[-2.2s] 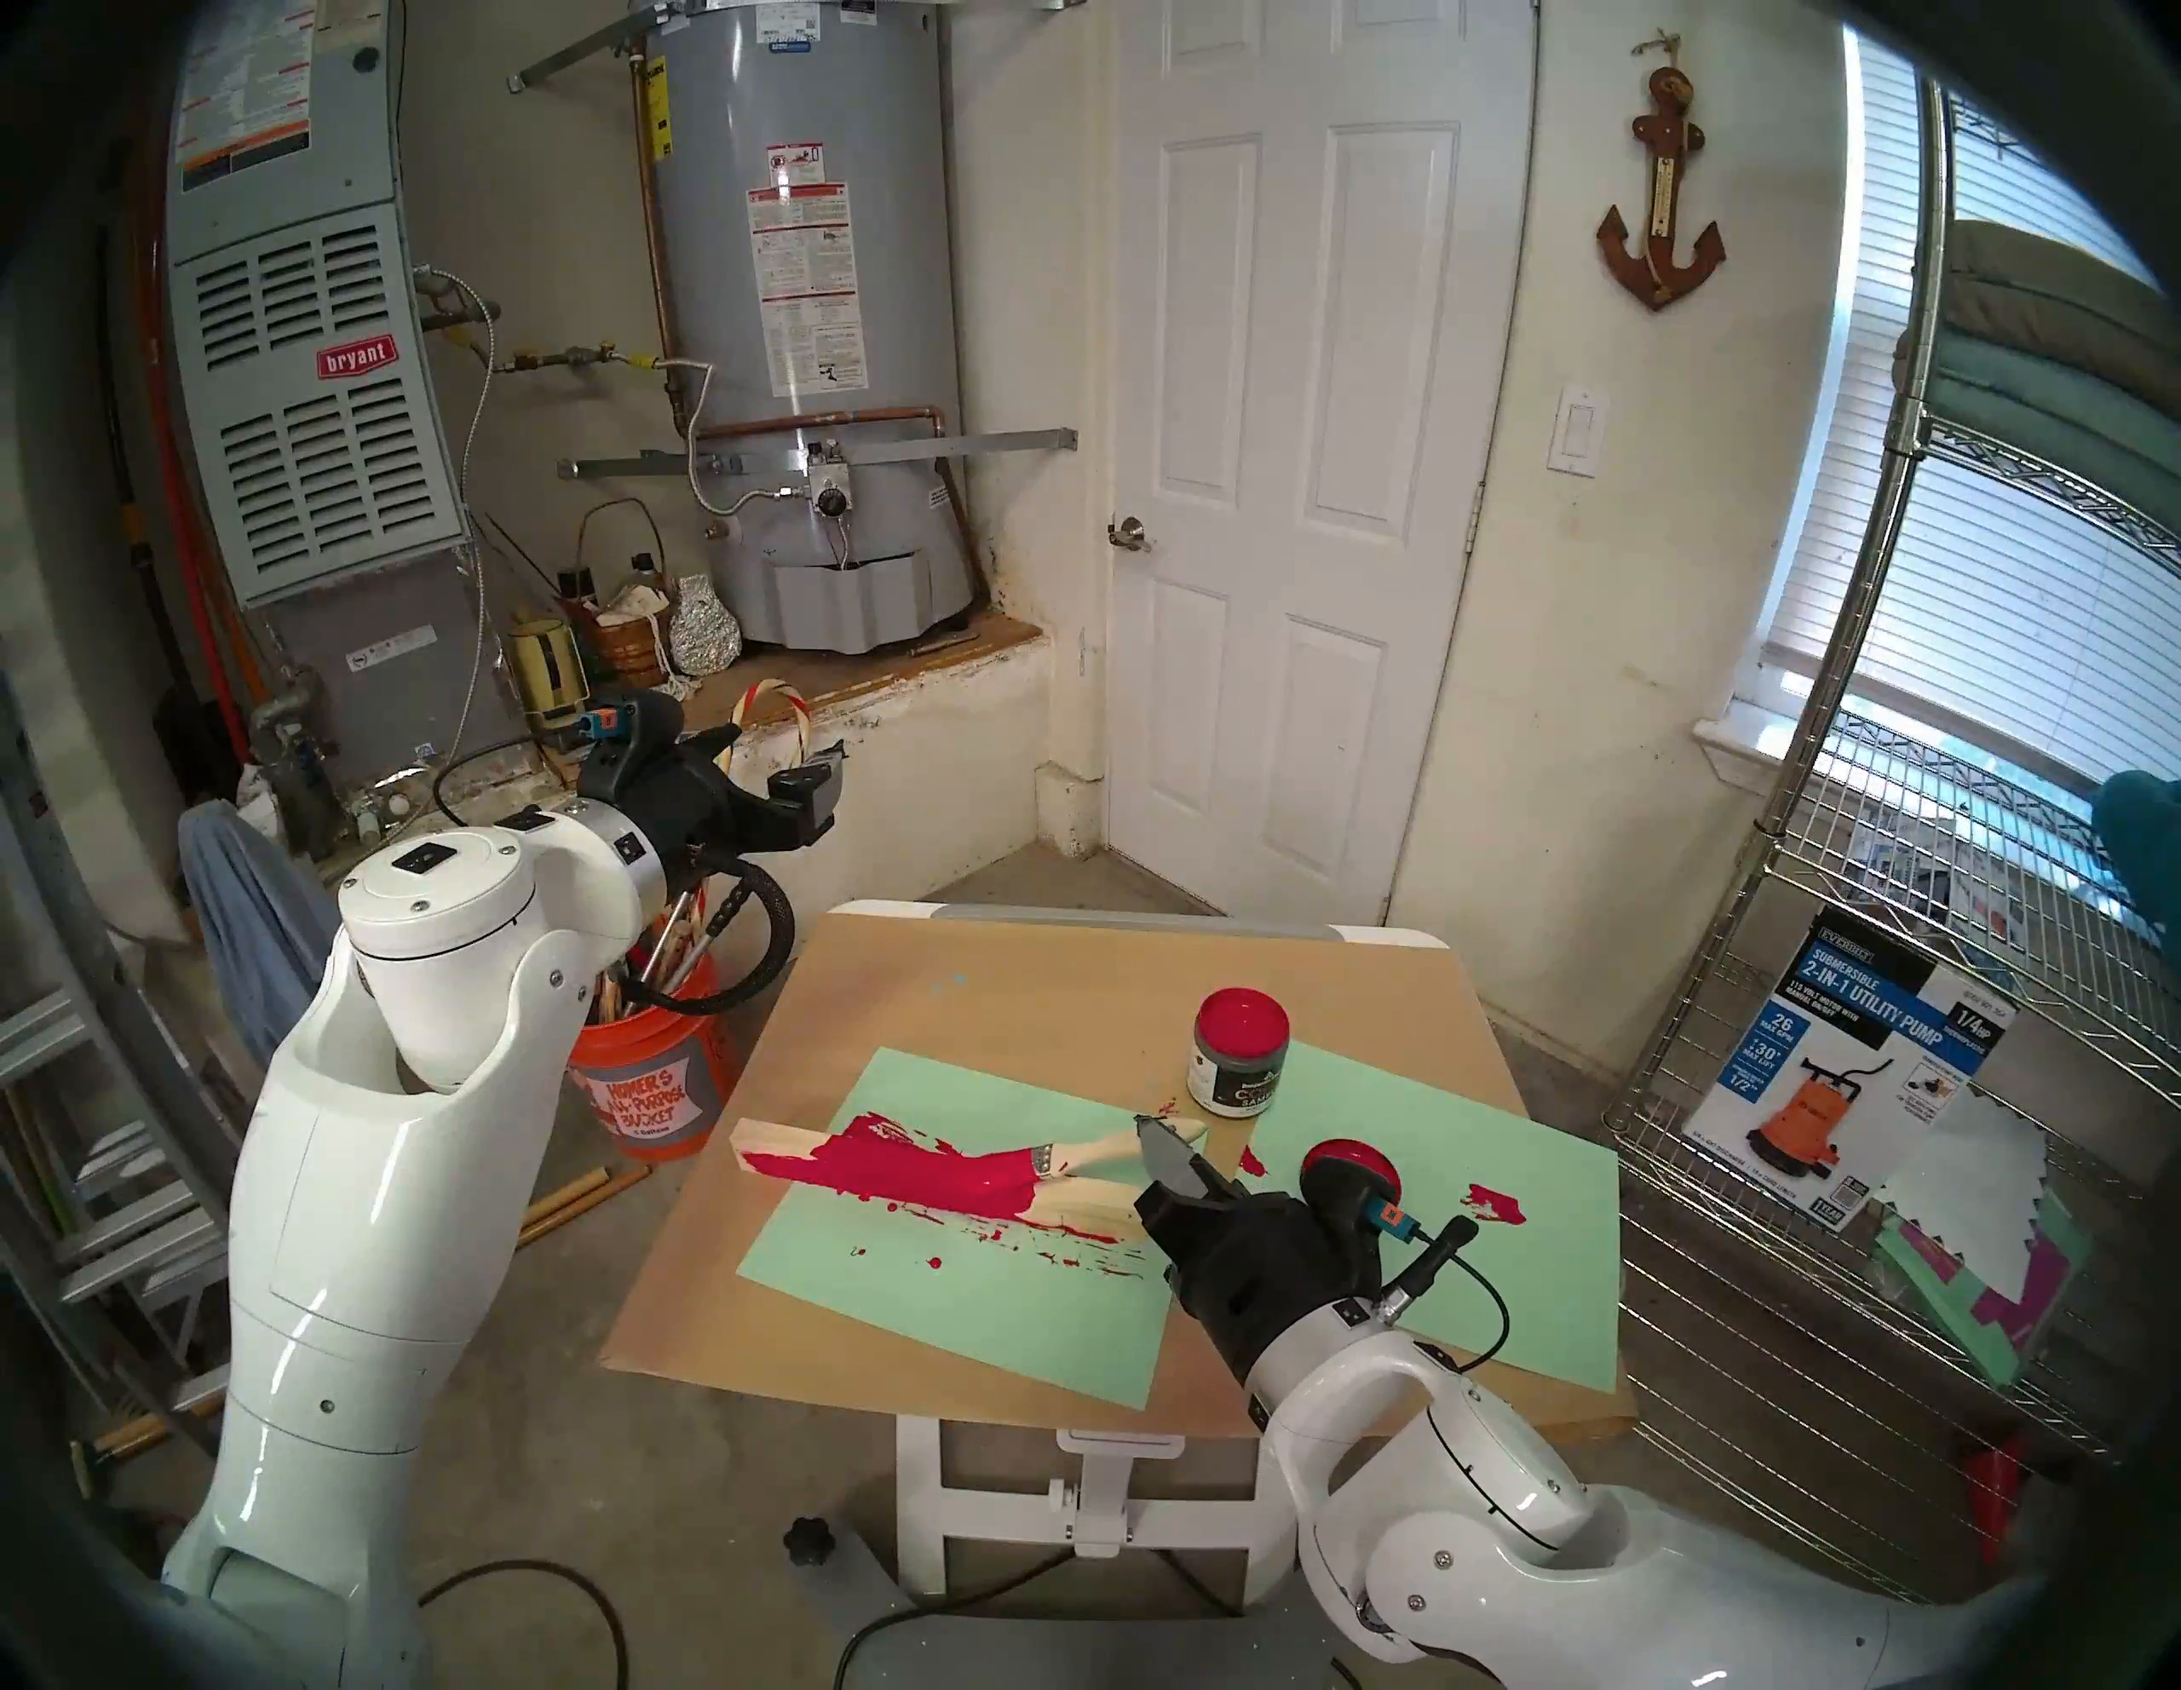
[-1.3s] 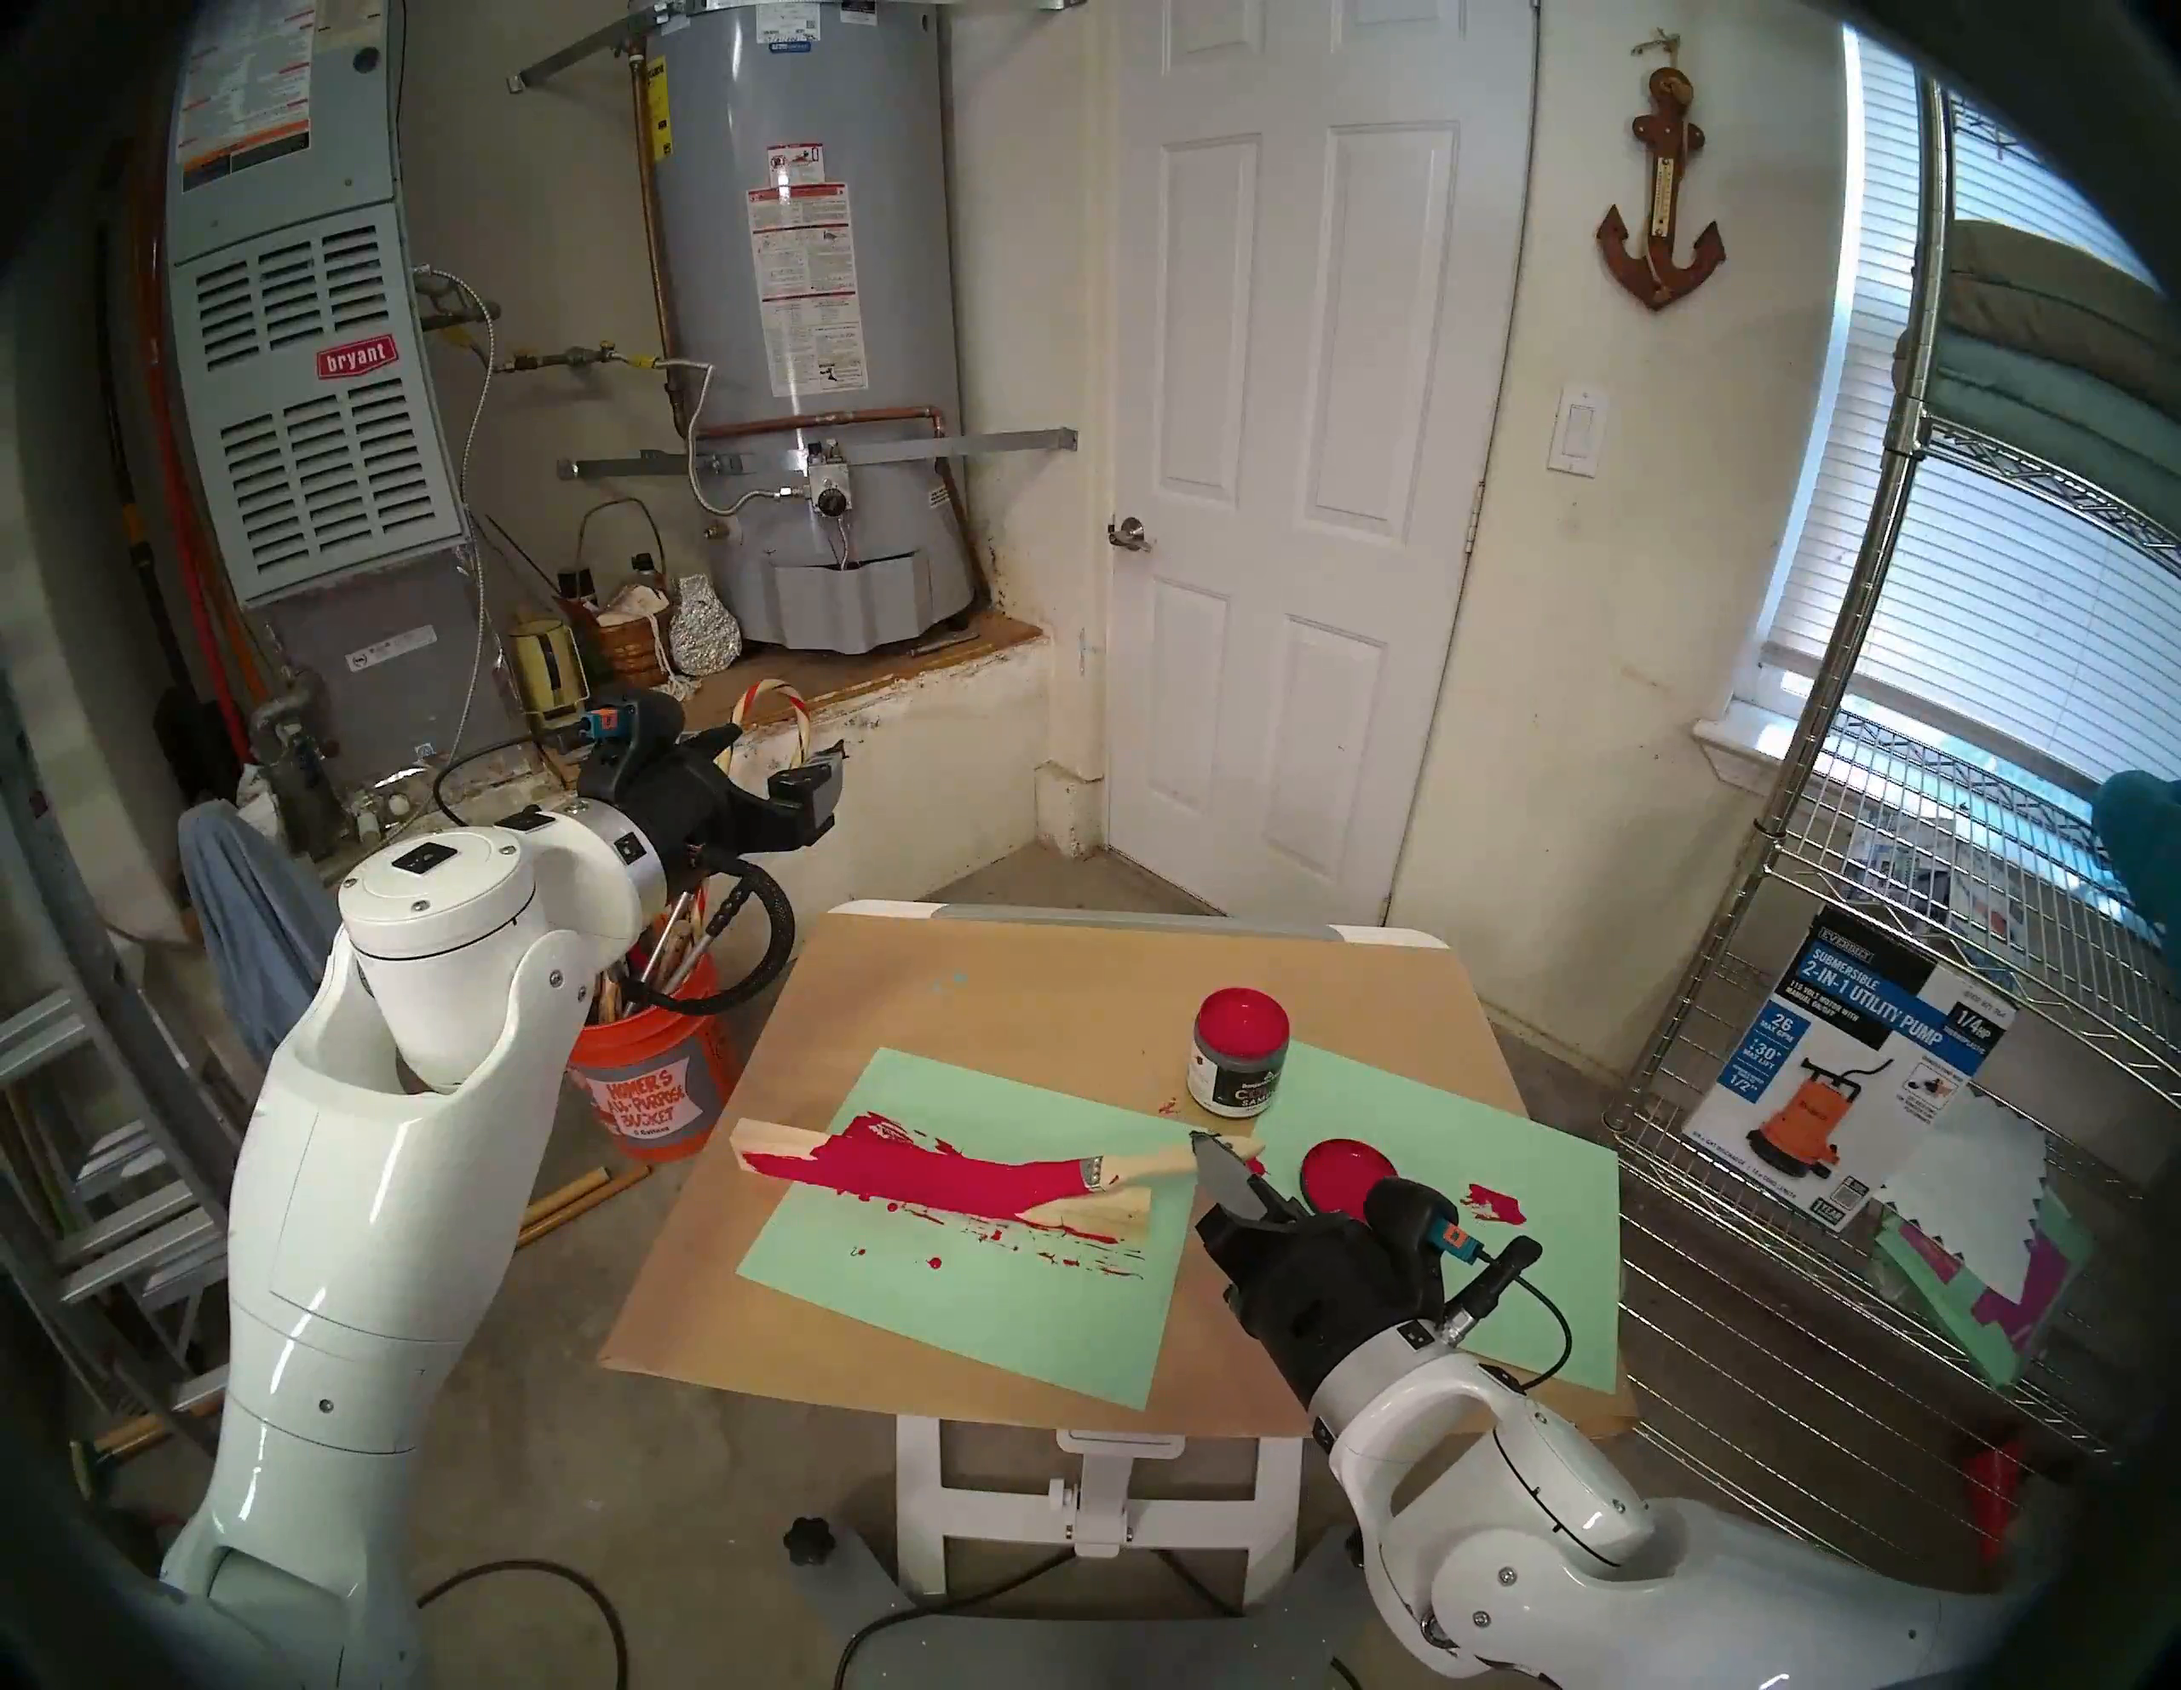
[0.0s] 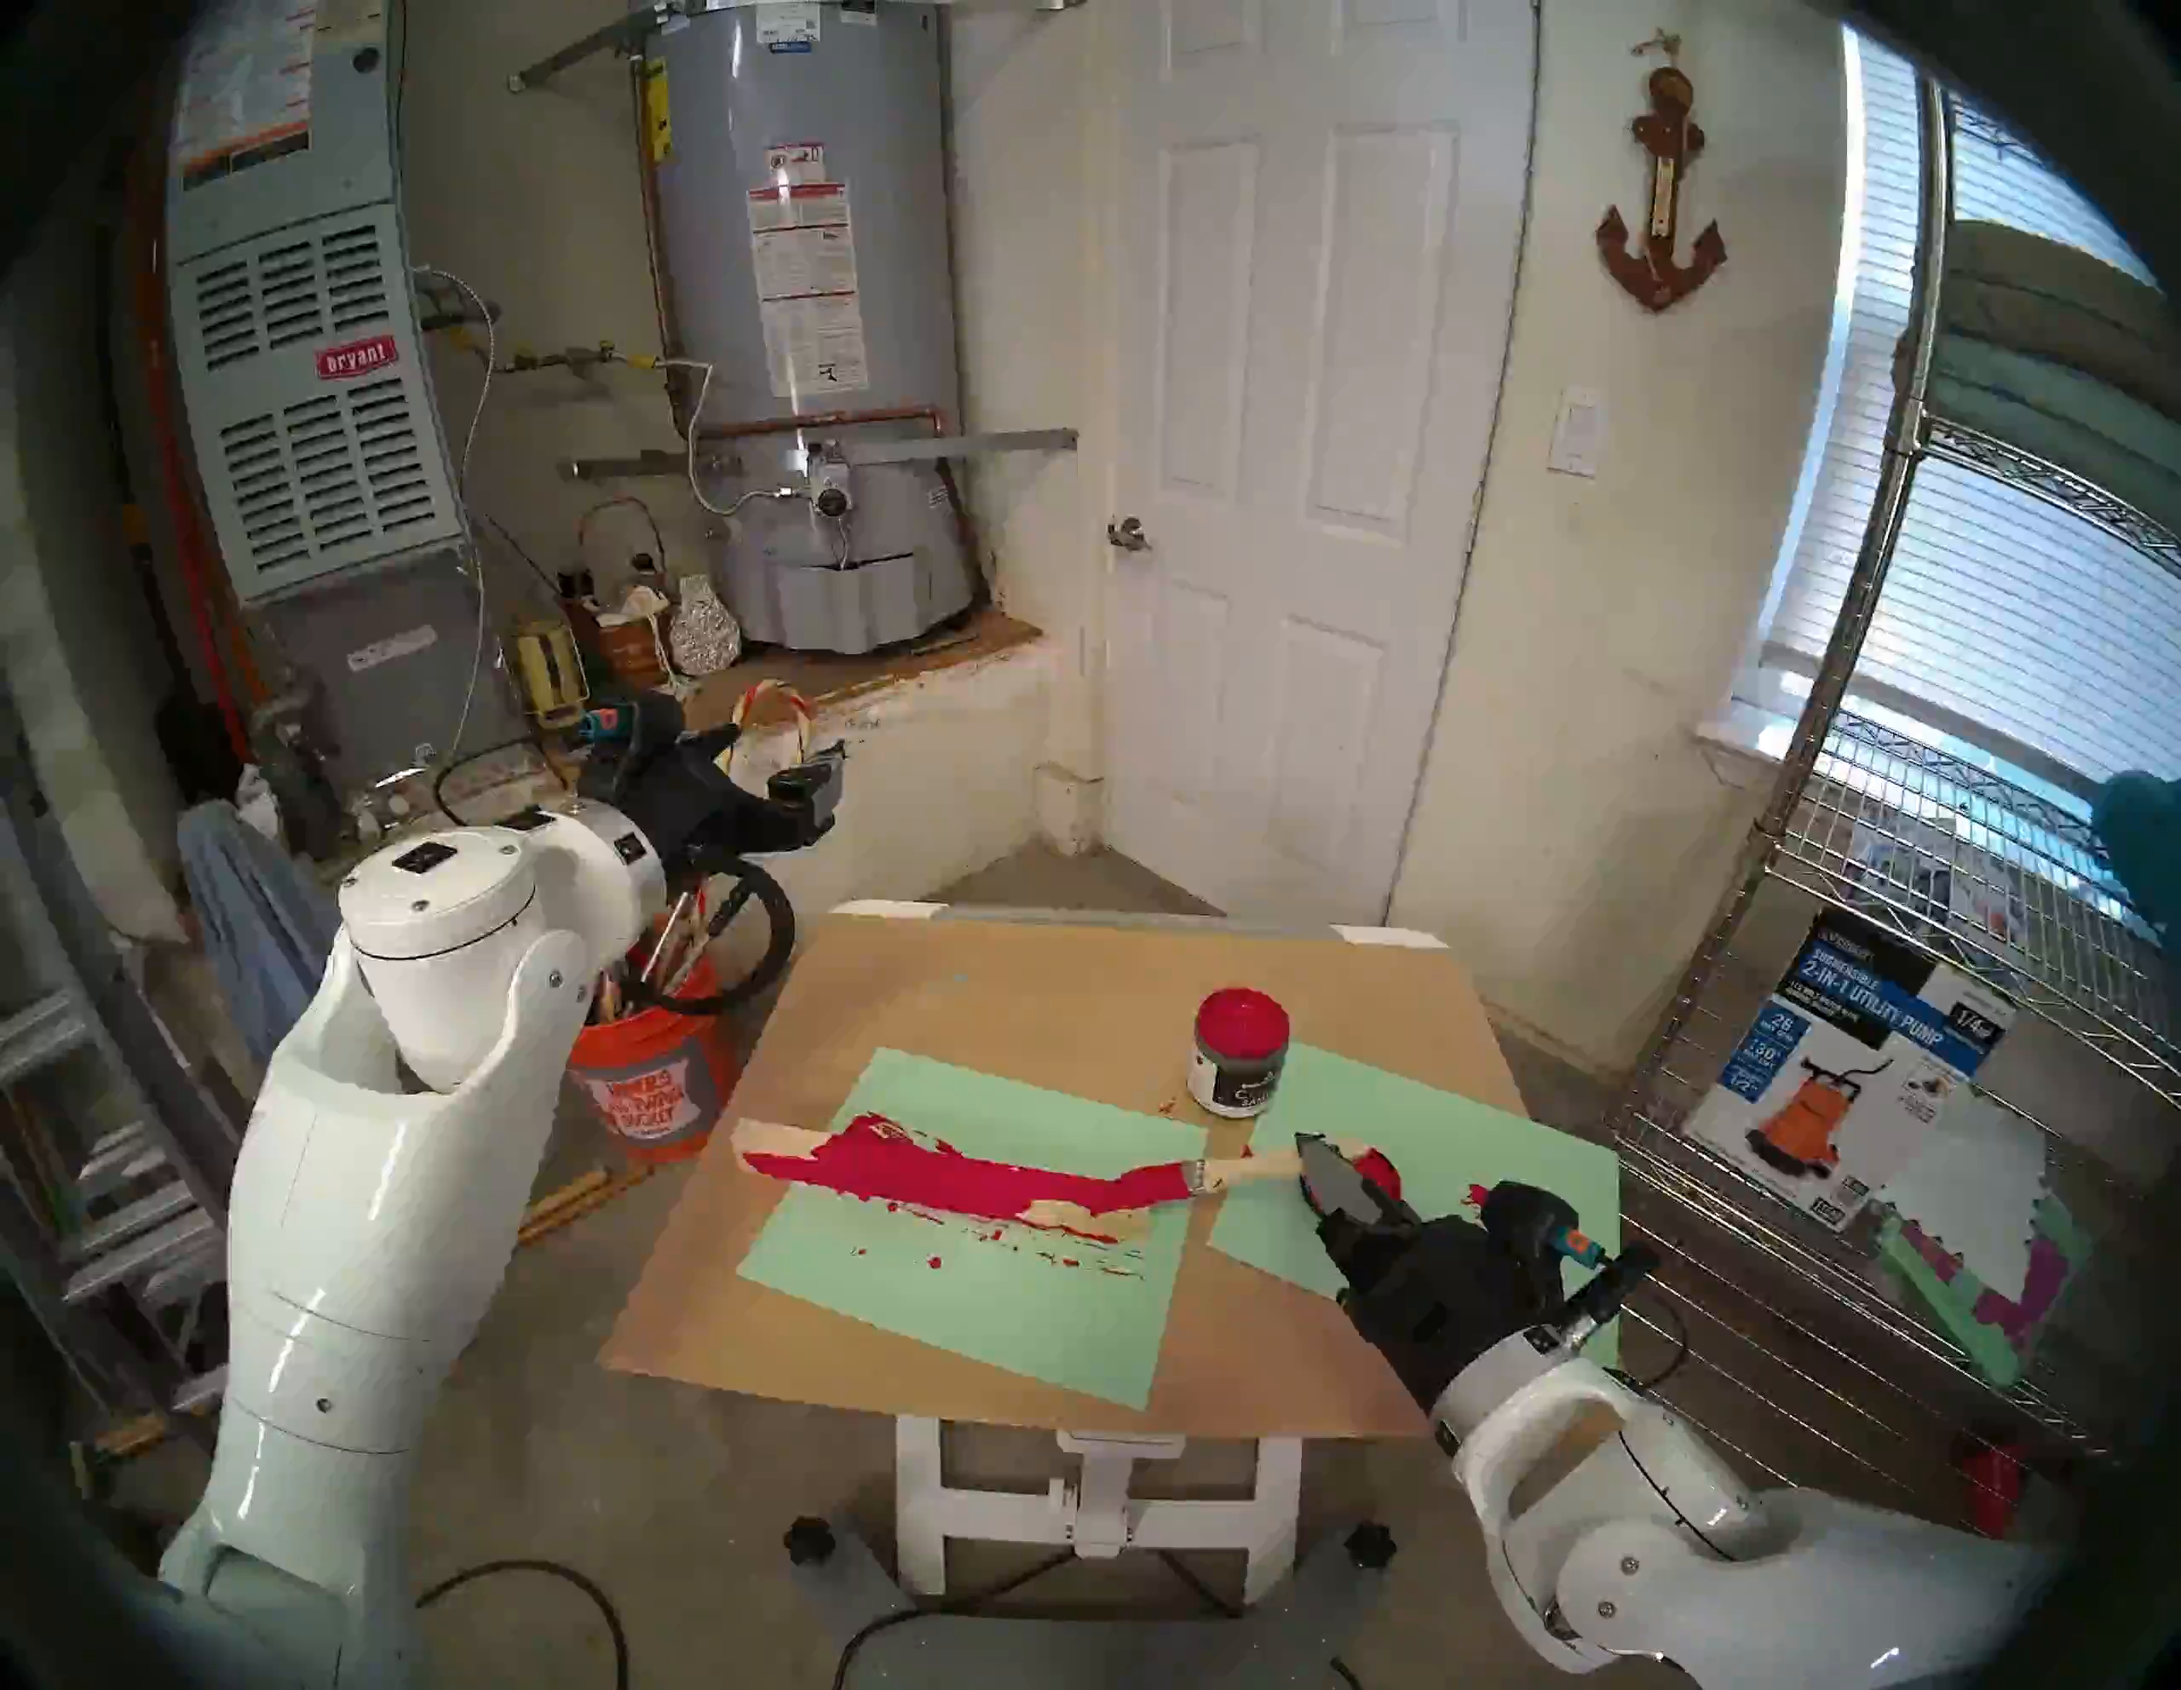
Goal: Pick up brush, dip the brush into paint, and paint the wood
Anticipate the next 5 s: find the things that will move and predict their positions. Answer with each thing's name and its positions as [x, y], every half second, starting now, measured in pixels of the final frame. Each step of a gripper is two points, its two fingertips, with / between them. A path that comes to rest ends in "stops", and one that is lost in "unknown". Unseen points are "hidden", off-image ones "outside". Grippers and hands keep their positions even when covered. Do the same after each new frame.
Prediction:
wooden-handled paintbrush: [1234, 1172] [1258, 1172] [1178, 1162] [1099, 1152] [1019, 1141] [930, 1118] [883, 1094] [871, 1050] [883, 1056] [886, 1077] [886, 1094]
robot's right gripper: [1305, 1142]/[1303, 1141] [1330, 1143]/[1327, 1142] [1328, 1112]/[1326, 1110] [1215, 1105]/[1213, 1103] [1091, 1111]/[1088, 1109] [1002, 1085]/[1000, 1084] [945, 1056]/[942, 1055] [932, 1015]/[929, 1014] [943, 1022]/[940, 1021] [946, 1040]/[943, 1038] [944, 1053]/[941, 1052]

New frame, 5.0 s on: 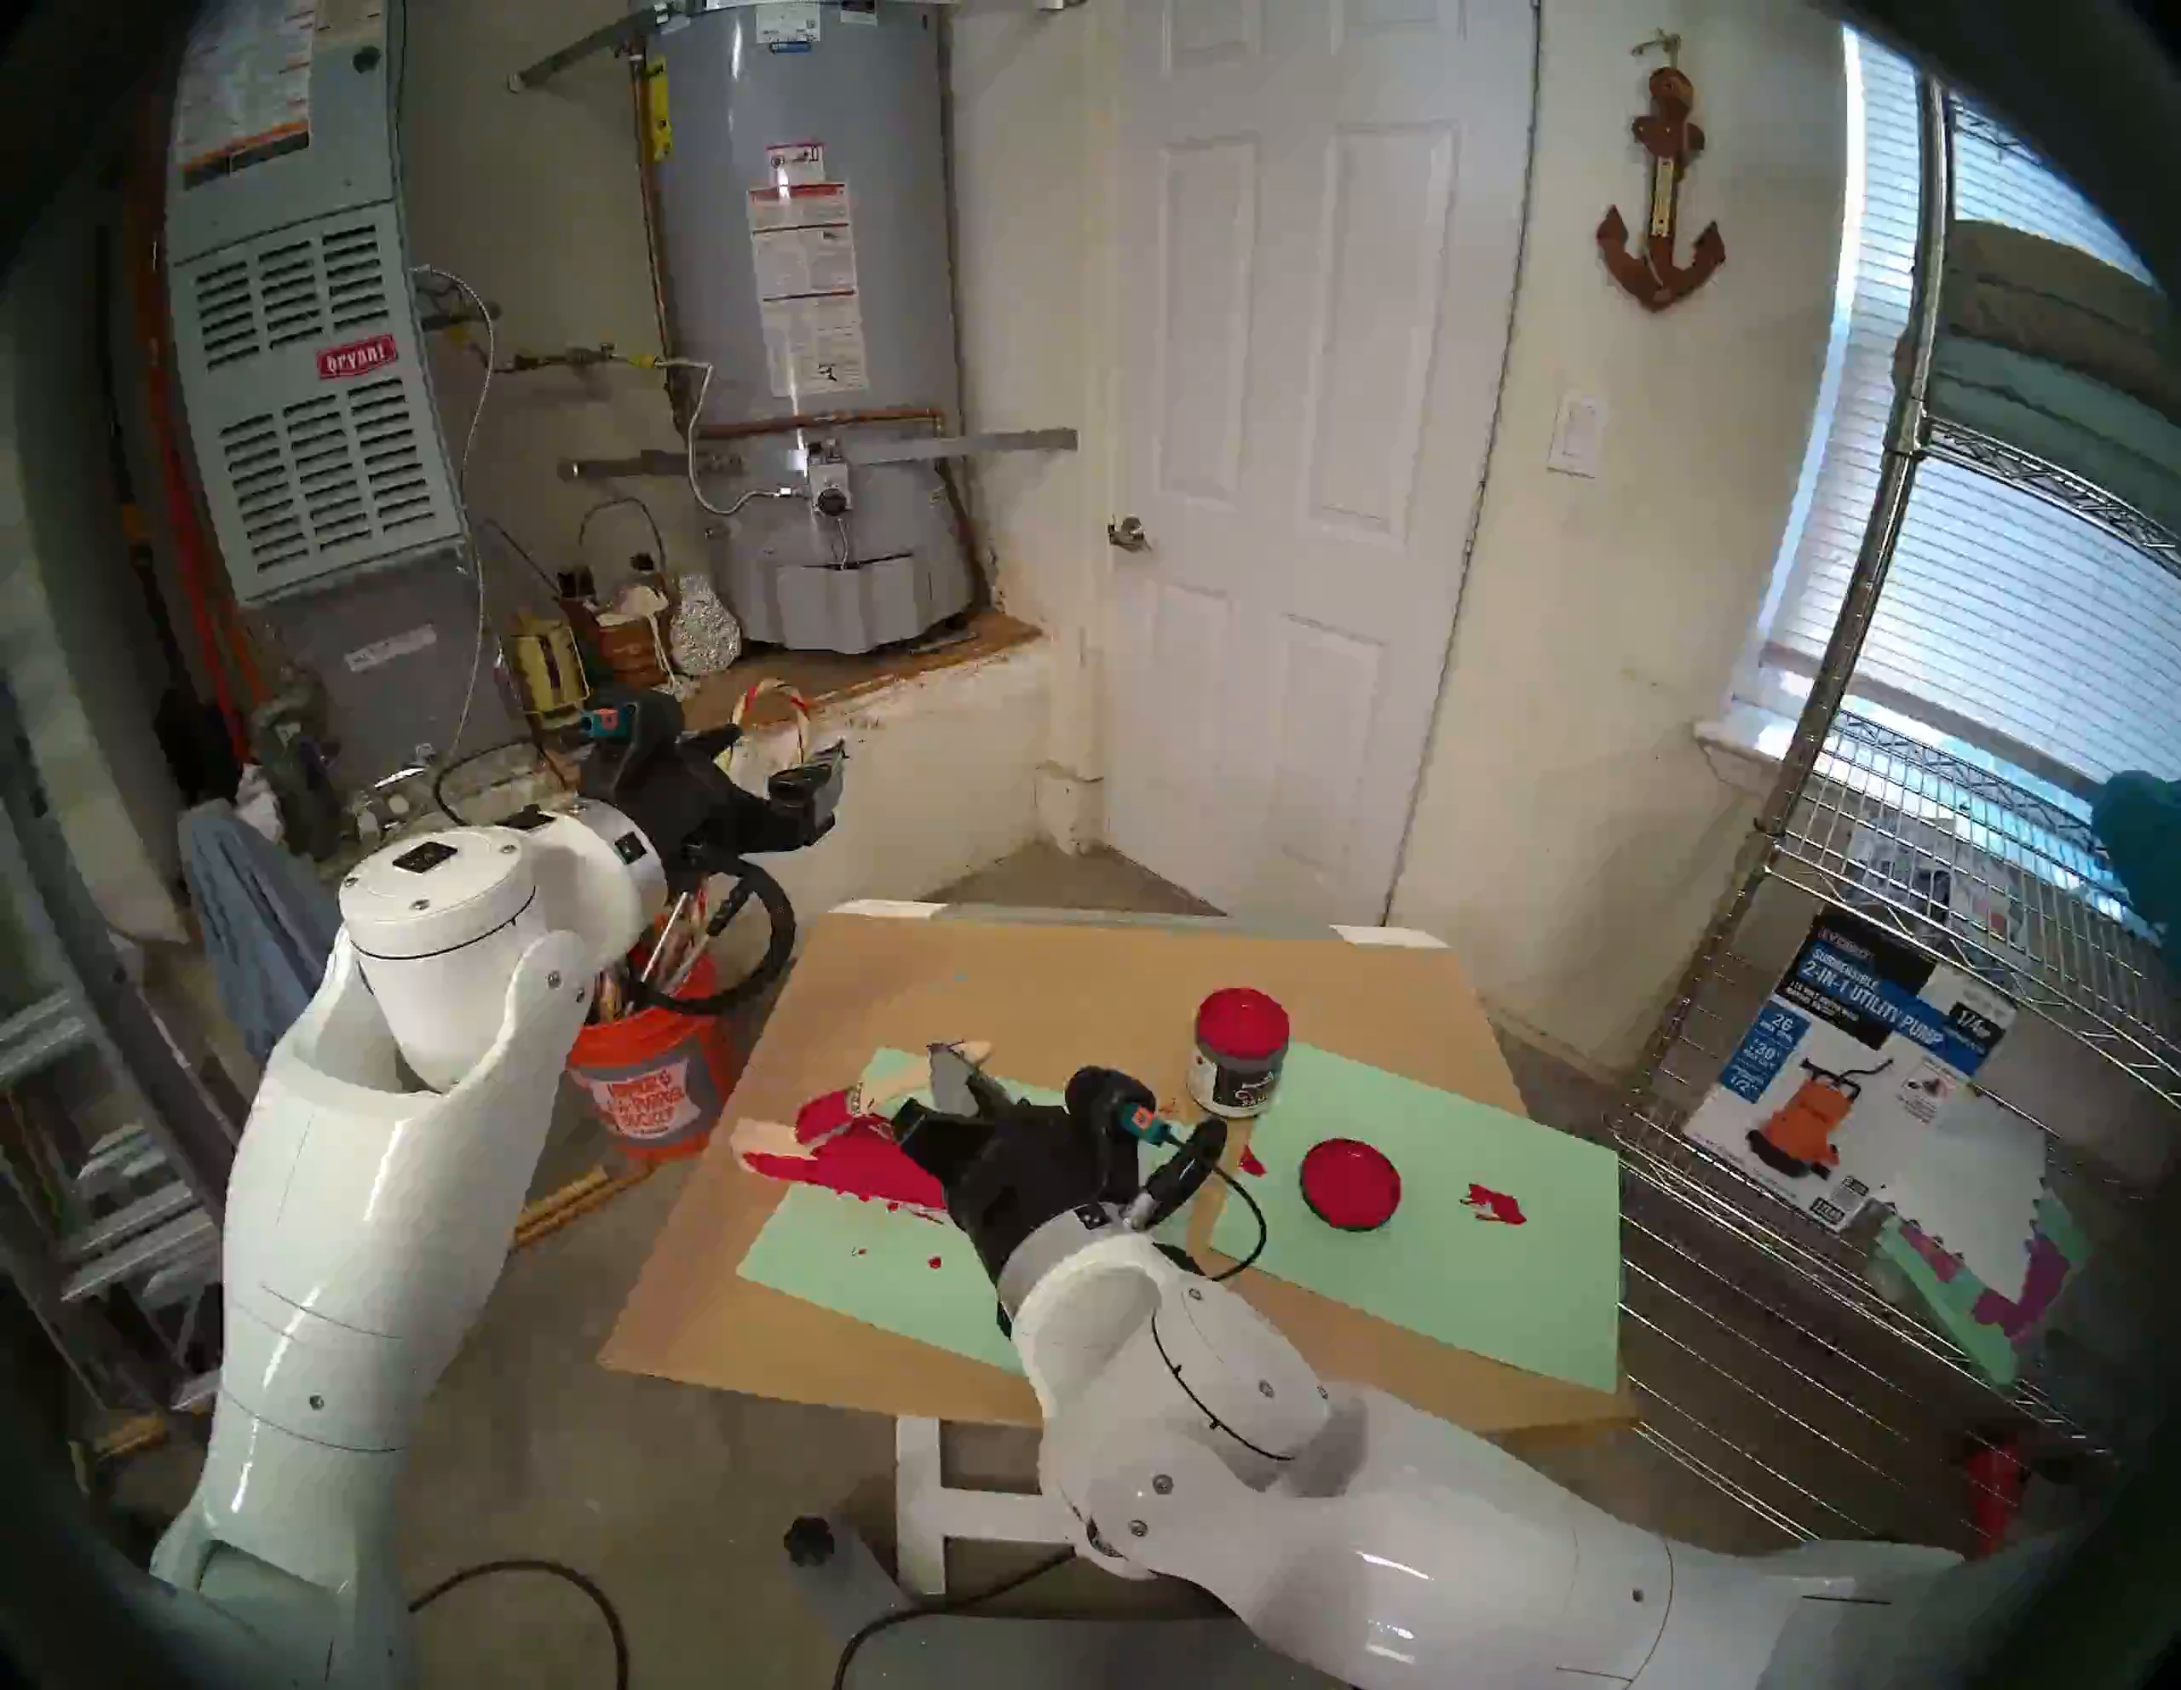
wooden-handled paintbrush: [886, 1094] [888, 1103] [889, 1112] [909, 1119] [950, 1132] [985, 1141] [1032, 1148] [1090, 1162] [1155, 1171] [1215, 1180] [1252, 1170]
robot's right gripper: [944, 1053]/[941, 1052] [945, 1064]/[942, 1062] [946, 1074]/[943, 1073] [964, 1084]/[962, 1082] [1008, 1102]/[1005, 1101] [1051, 1111]/[1048, 1109] [1094, 1120]/[1091, 1119] [1157, 1135]/[1154, 1134] [1223, 1145]/[1221, 1144] [1288, 1150]/[1286, 1149] [1324, 1154]/[1322, 1153]

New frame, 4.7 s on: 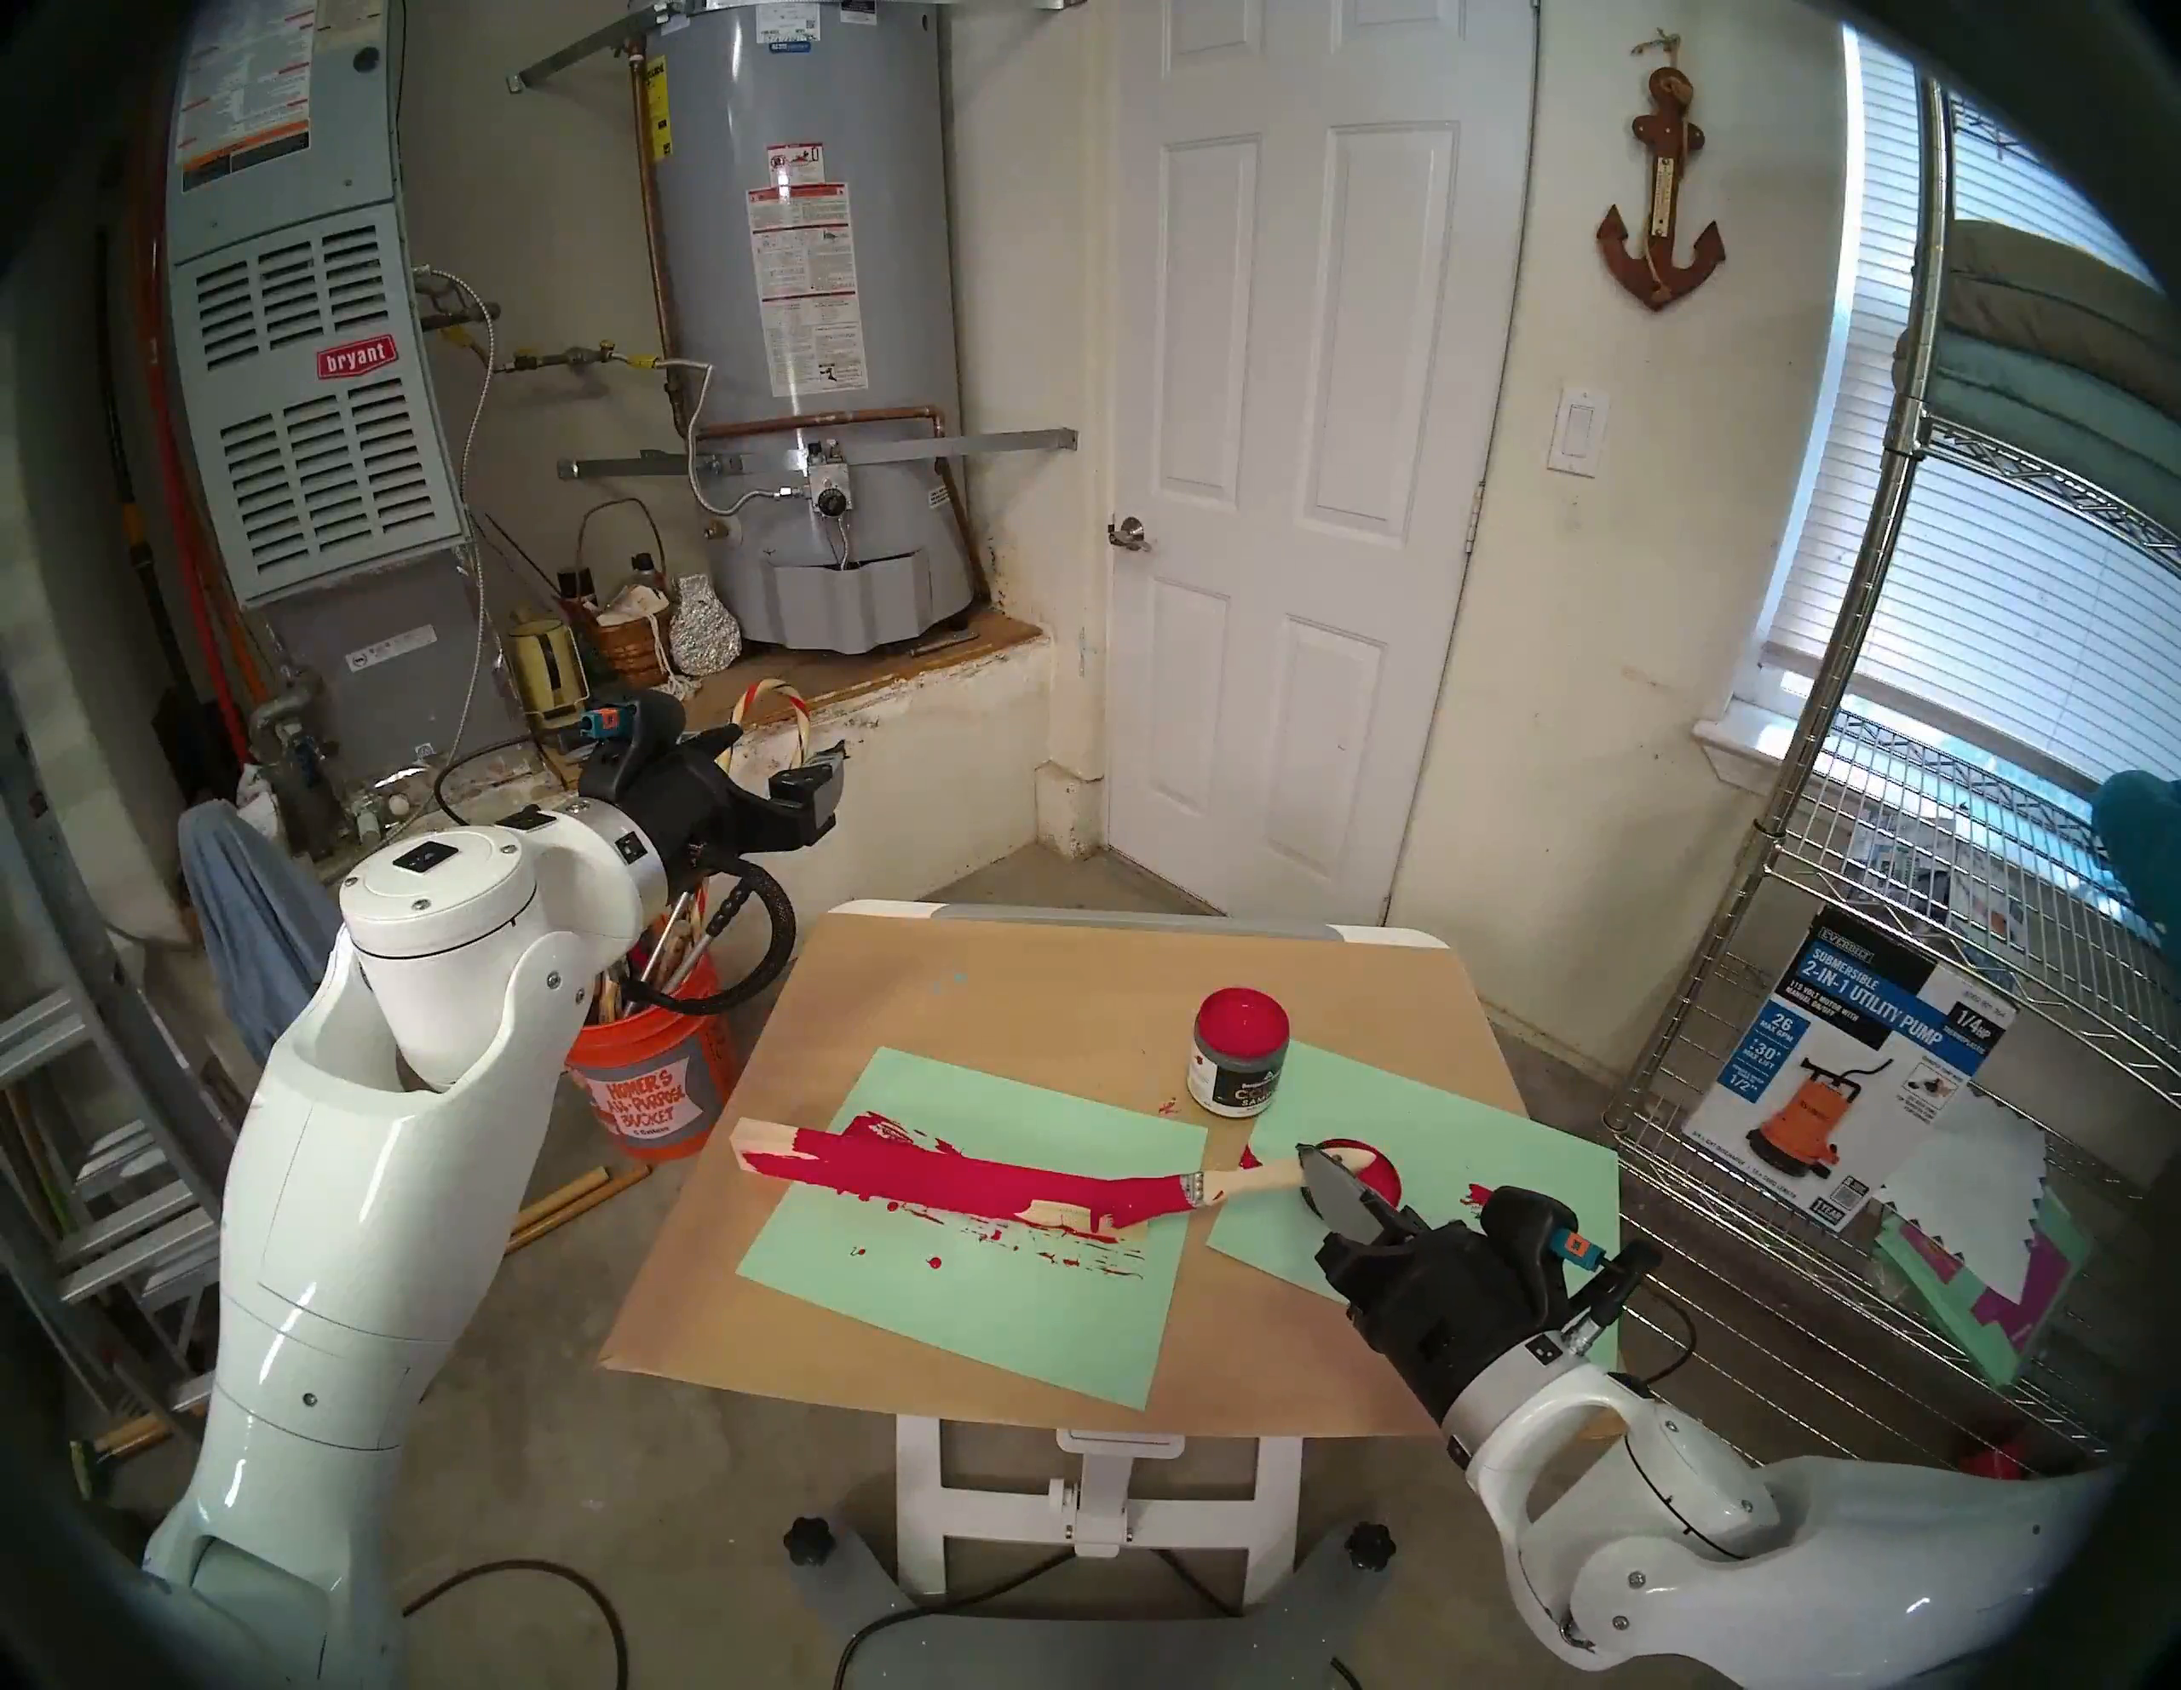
wooden-handled paintbrush: [1237, 1182] [1263, 1161] [1288, 1140] [1377, 1107] [1466, 1092] [1472, 1115] [1451, 1139] stops
robot's right gripper: [1306, 1153]/[1304, 1152] [1336, 1152]/[1334, 1151] [1359, 1128]/[1358, 1126] [1447, 1079]/[1446, 1076] [1554, 1076]/[1554, 1073] [1548, 1093]/[1547, 1091] [1520, 1120]/[1519, 1117] stops

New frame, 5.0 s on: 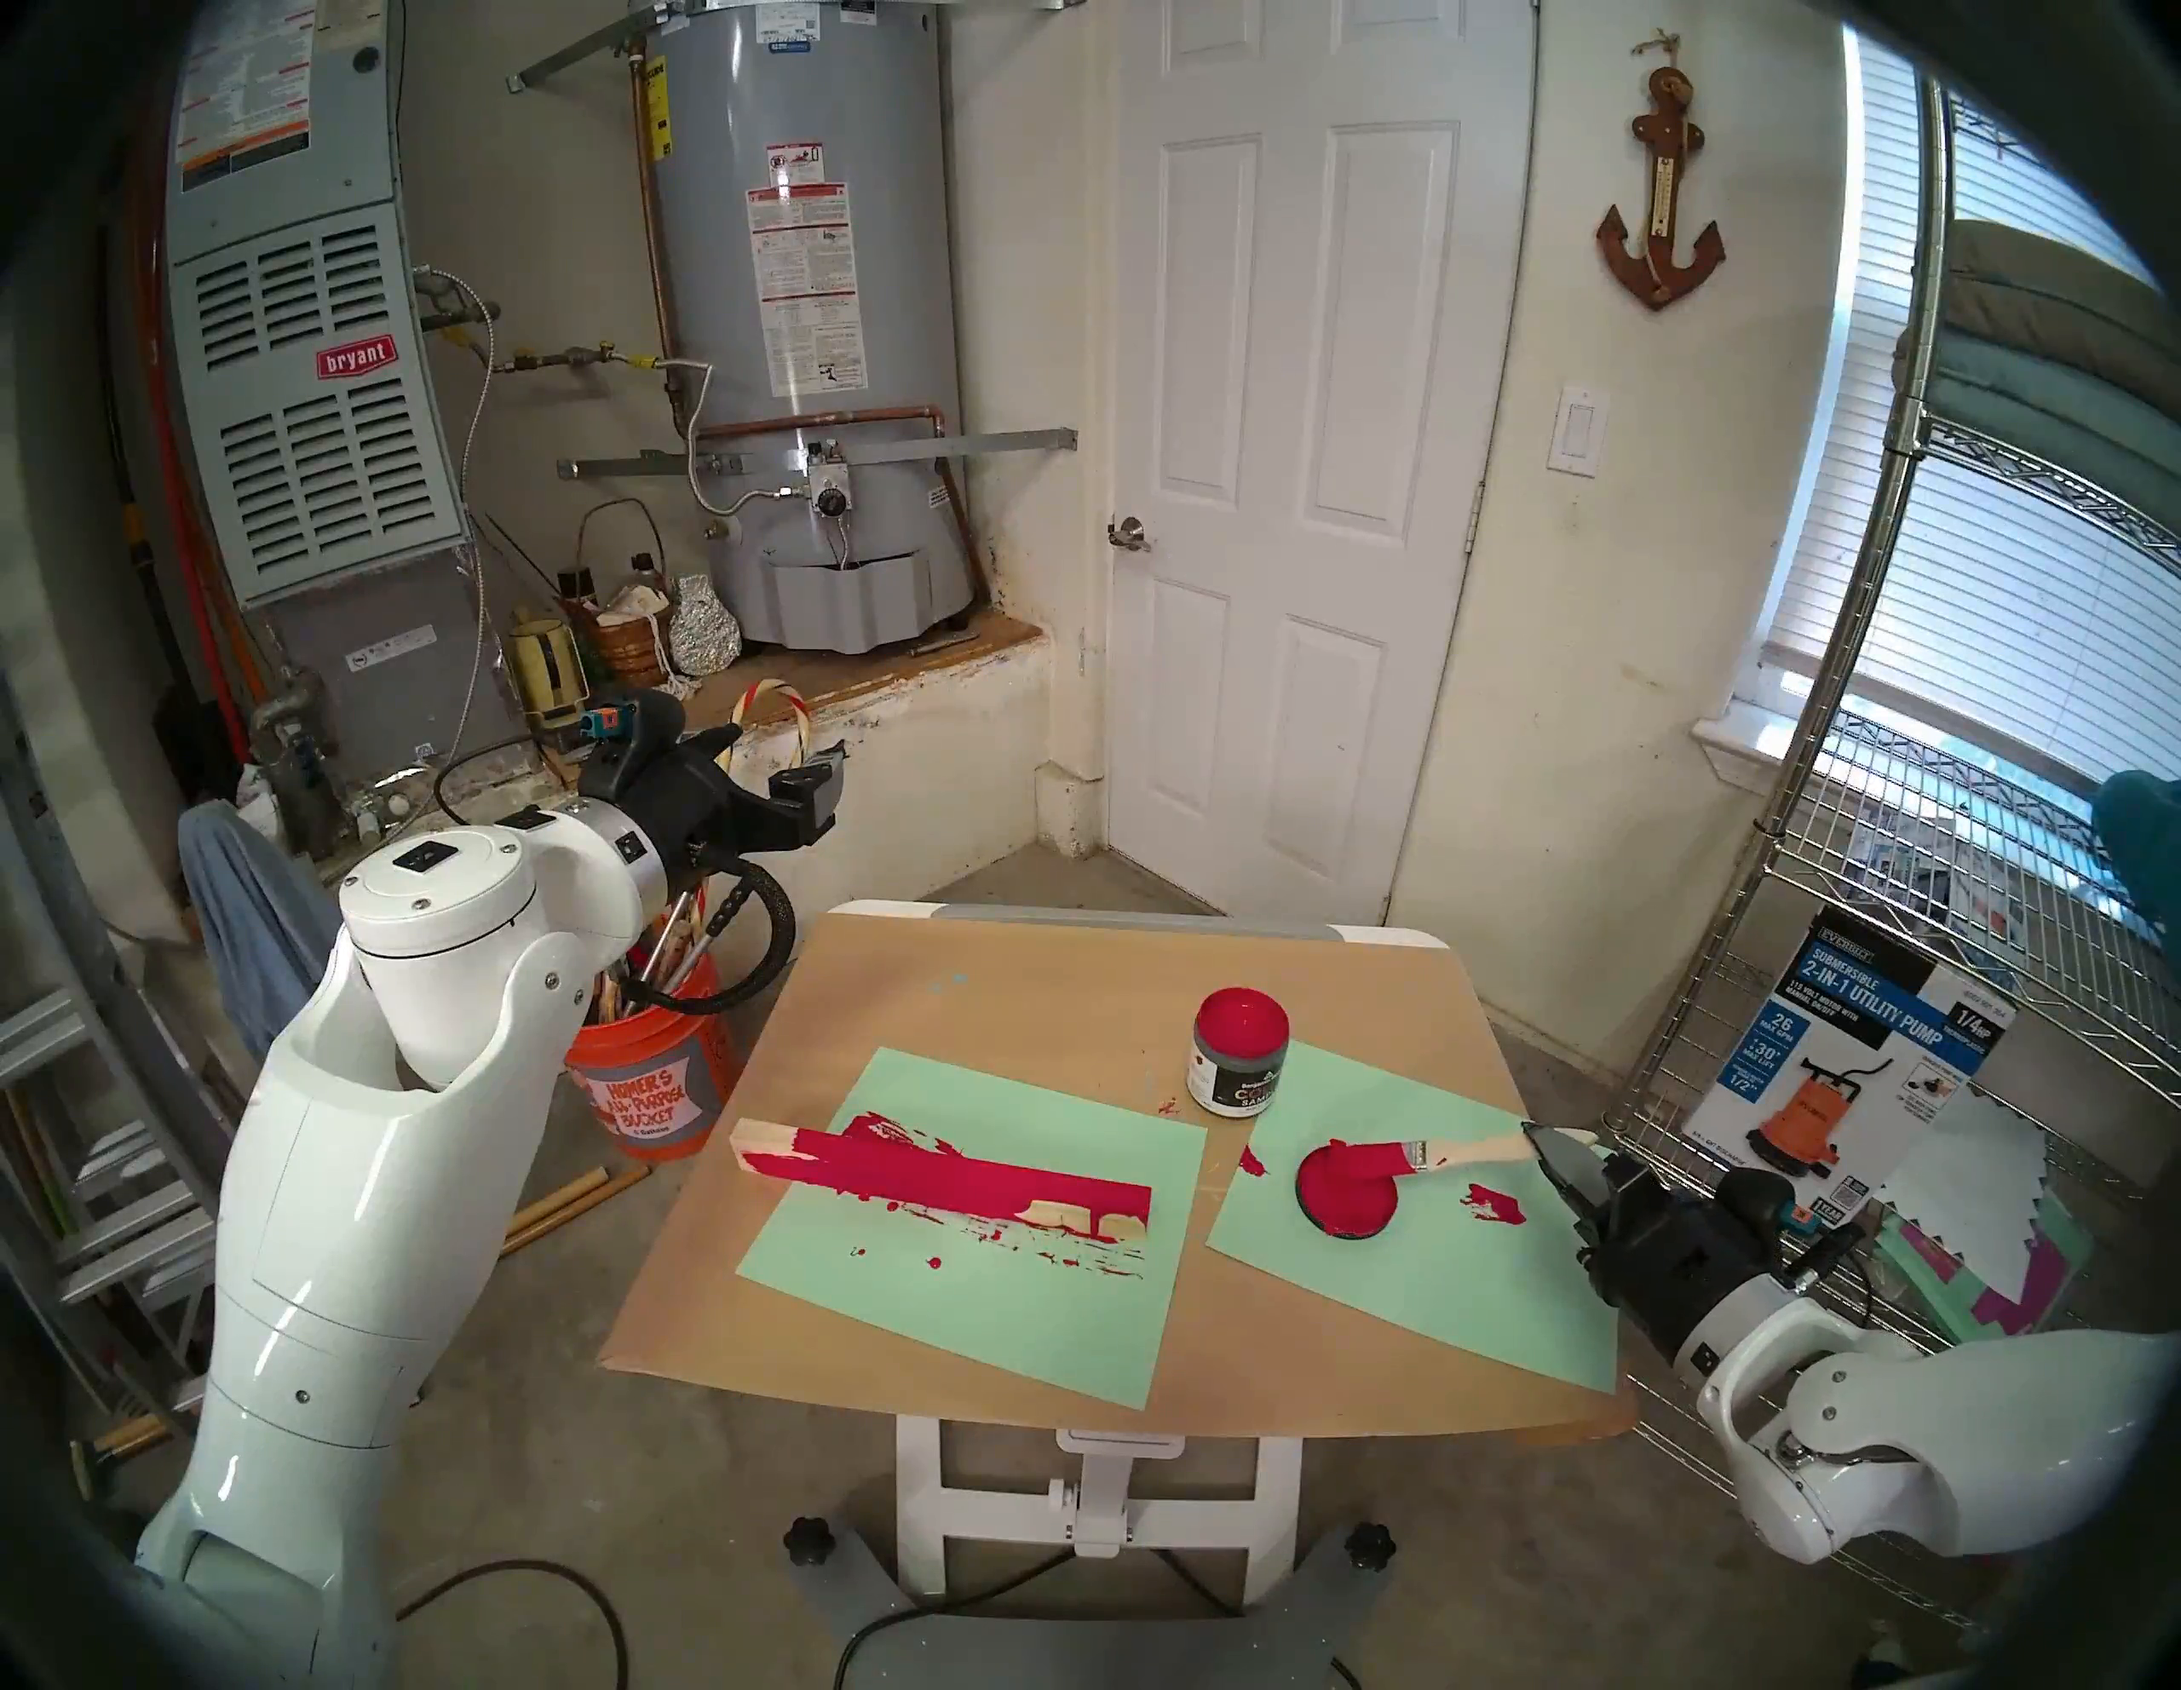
wooden-handled paintbrush: [1452, 1155] [1446, 1172] [1439, 1186] [1430, 1189] stops
robot's right gripper: [1527, 1131]/[1526, 1129] [1527, 1149]/[1526, 1147] [1507, 1159]/[1506, 1157] [1500, 1162]/[1498, 1161] [1492, 1161]/[1485, 1154] [1498, 1165]/[1482, 1148] [1509, 1191]/[1461, 1144] [1519, 1194]/[1465, 1145] [1545, 1198]/[1487, 1151] [1621, 1158]/[1562, 1112] [1590, 947]/[1525, 925]

